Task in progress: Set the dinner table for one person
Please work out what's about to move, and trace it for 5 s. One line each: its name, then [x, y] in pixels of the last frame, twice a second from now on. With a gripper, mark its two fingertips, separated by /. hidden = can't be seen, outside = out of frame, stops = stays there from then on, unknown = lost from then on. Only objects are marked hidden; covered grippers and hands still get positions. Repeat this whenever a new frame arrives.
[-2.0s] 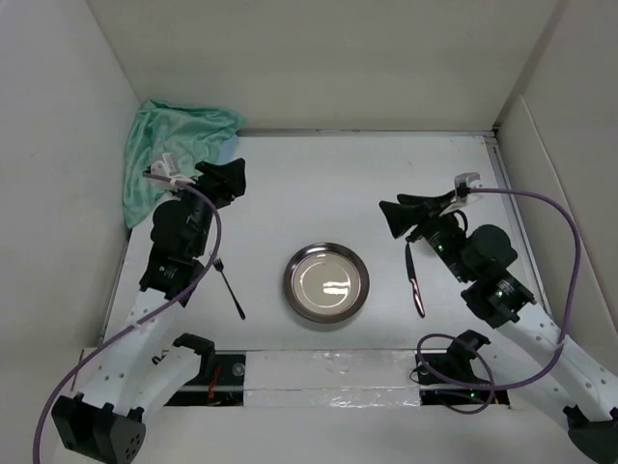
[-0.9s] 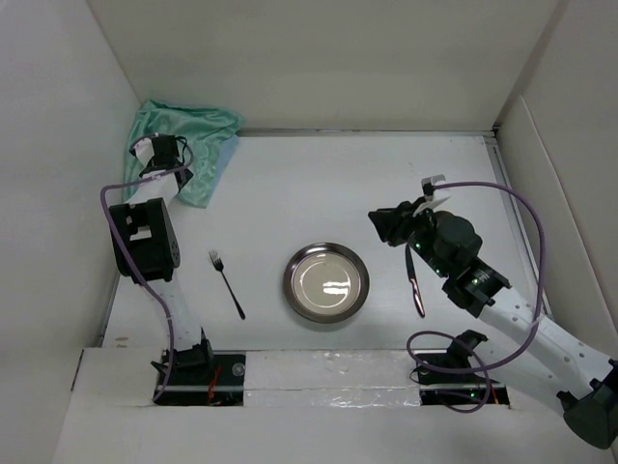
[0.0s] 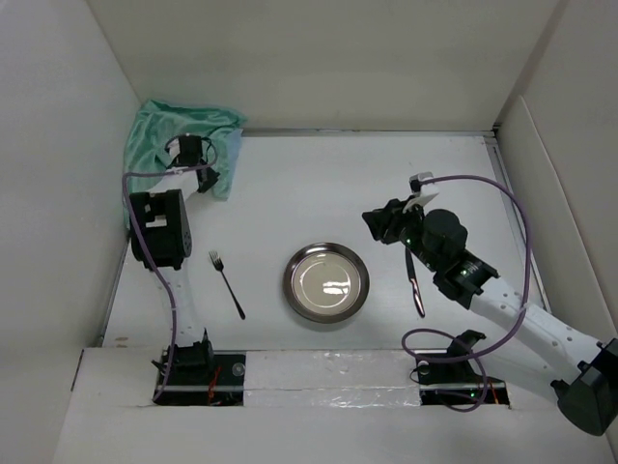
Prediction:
green cloth placemat: [180, 156] [217, 168] [226, 169] [226, 169] [226, 169] [226, 169] [226, 169] [226, 169] [230, 168] stops
robot's left gripper: [212, 183]/[214, 181] [308, 174]/[311, 172] [312, 201]/[327, 196] [205, 228]/[211, 212] [173, 266]/[173, 246] [169, 247]/[169, 230] [172, 234]/[172, 228] [169, 229]/[169, 227] [158, 215]/[159, 213] [159, 216]/[160, 214] [156, 212]/[157, 210]
robot's right gripper: [363, 212]/[371, 210] [360, 205]/[377, 204] [368, 205]/[368, 205] [330, 197]/[346, 201] [331, 190]/[347, 193] [333, 189]/[348, 192] [339, 190]/[353, 194] [337, 192]/[355, 197] [314, 193]/[331, 199] [313, 192]/[325, 198] [323, 187]/[325, 189]

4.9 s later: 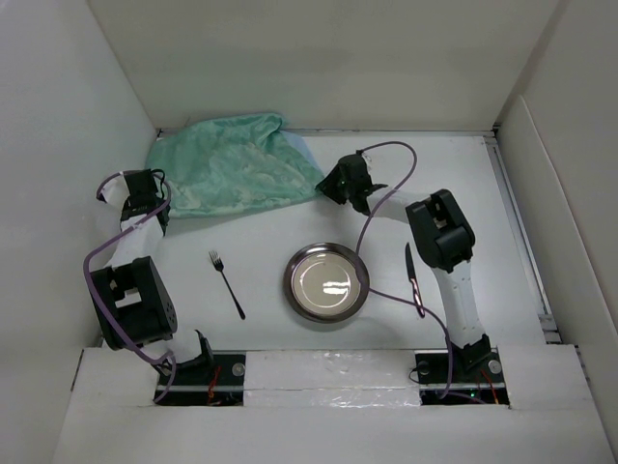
green cloth placemat: [232, 167] [238, 165] [269, 145] [308, 169] [311, 130] [316, 159] [314, 178] [313, 184] [316, 191] stops
robot's left gripper: [156, 212]/[157, 210] [157, 207]/[158, 205] [122, 97]/[123, 94] [177, 94]/[178, 92] [205, 81]/[206, 79] [228, 183]/[229, 181] [233, 214]/[234, 212] [228, 223]/[229, 221] [229, 238]/[232, 235] [223, 225]/[229, 217] [232, 192]/[237, 188]
robot's right gripper: [319, 186]/[325, 190] [331, 181]/[331, 181] [384, 77]/[384, 77] [425, 80]/[425, 80] [411, 64]/[411, 64] [406, 163]/[406, 163] [397, 196]/[397, 196] [402, 218]/[402, 218] [407, 227]/[407, 227] [403, 211]/[414, 216] [364, 251]/[378, 251]

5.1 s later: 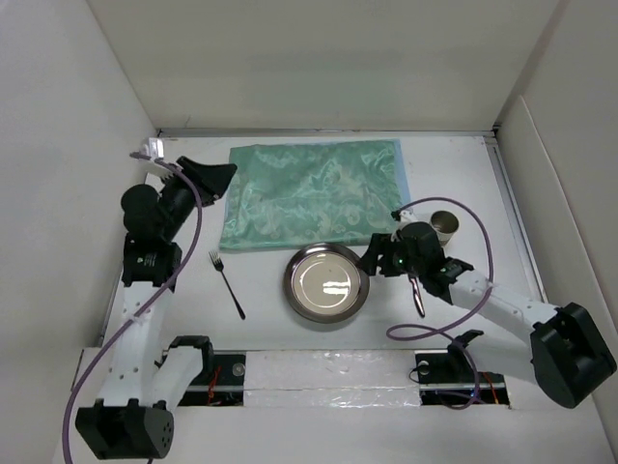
round metal plate: [326, 282] [324, 283] [324, 265] [310, 190] [312, 196] stops
small metal cup: [441, 228] [441, 228] [441, 228] [441, 228] [441, 228] [441, 228] [442, 228] [438, 218] [403, 159] [383, 152] [382, 155]
robot's left gripper: [226, 168]/[233, 165] [236, 201]/[246, 199] [235, 202]/[246, 200] [235, 202]/[246, 200] [235, 202]/[246, 200] [239, 201]/[241, 201] stops
robot's right gripper: [356, 263]/[374, 263] [350, 281]/[356, 281] [355, 260]/[355, 260] [337, 178]/[337, 178] [338, 191]/[347, 196] [398, 173]/[398, 173] [431, 211]/[442, 216] [437, 213]/[437, 213] [407, 138]/[407, 138] [372, 144]/[372, 144] [373, 152]/[383, 151]

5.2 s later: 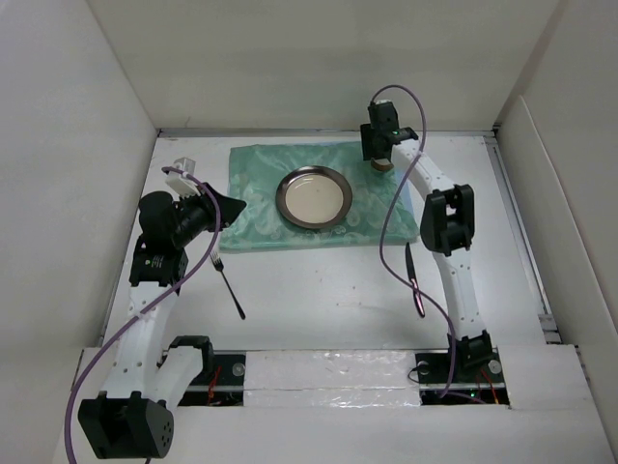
metal fork: [227, 284] [227, 284] [227, 284] [227, 283] [242, 234] [262, 182] [263, 197] [263, 204] stops
robot's left gripper: [239, 202]/[244, 201] [231, 199]/[239, 197] [211, 172]/[220, 172] [209, 176]/[219, 176] [211, 179]/[222, 179] [218, 183]/[228, 183] [221, 183]/[231, 183] [221, 184]/[231, 184] [228, 186]/[238, 186] [231, 189]/[241, 190] [227, 190]/[237, 193]
robot's right gripper: [372, 154]/[389, 152] [349, 138]/[349, 138] [241, 273]/[250, 266] [221, 280]/[221, 280] [229, 230]/[229, 230] [265, 172]/[265, 172] [262, 191]/[262, 191] [261, 203]/[269, 204] [338, 187]/[338, 187] [396, 270]/[419, 281] [414, 270]/[437, 284]

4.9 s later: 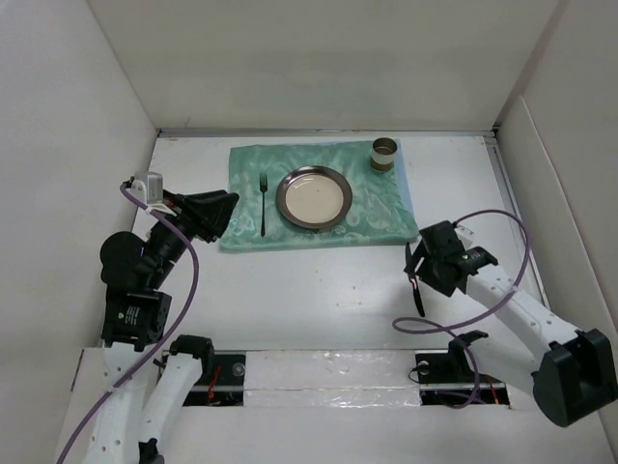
metal table knife: [414, 279] [414, 279] [401, 285] [379, 294] [370, 296] [361, 296] [348, 291] [340, 286] [349, 302] [356, 284] [362, 260]
robot's right gripper: [410, 272]/[433, 286] [407, 276]/[427, 286] [387, 283]/[401, 288] [368, 297]/[388, 300] [370, 306]/[378, 306] [356, 306]/[367, 306] [348, 298]/[353, 298] [339, 292]/[340, 292] [352, 308]/[354, 308] [360, 301]/[362, 301] [359, 250]/[360, 250]

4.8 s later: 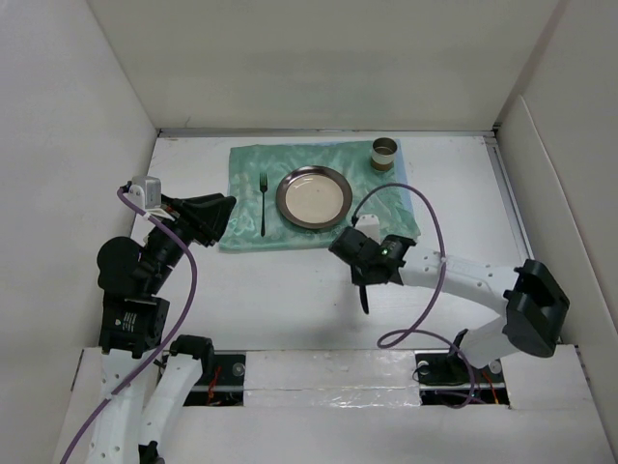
metal table knife: [359, 274] [366, 241] [368, 230] [367, 231] [367, 231] [368, 232] [368, 233] [370, 235] [376, 240] stops
robot's right gripper: [362, 276]/[364, 275] [359, 224]/[359, 224] [363, 214]/[363, 214] [365, 233]/[374, 233] [365, 233]/[372, 233] [365, 234]/[372, 235] [368, 236]/[370, 236] [371, 229]/[371, 229] [373, 217]/[373, 217] [377, 245]/[383, 245] [373, 246]/[380, 247]

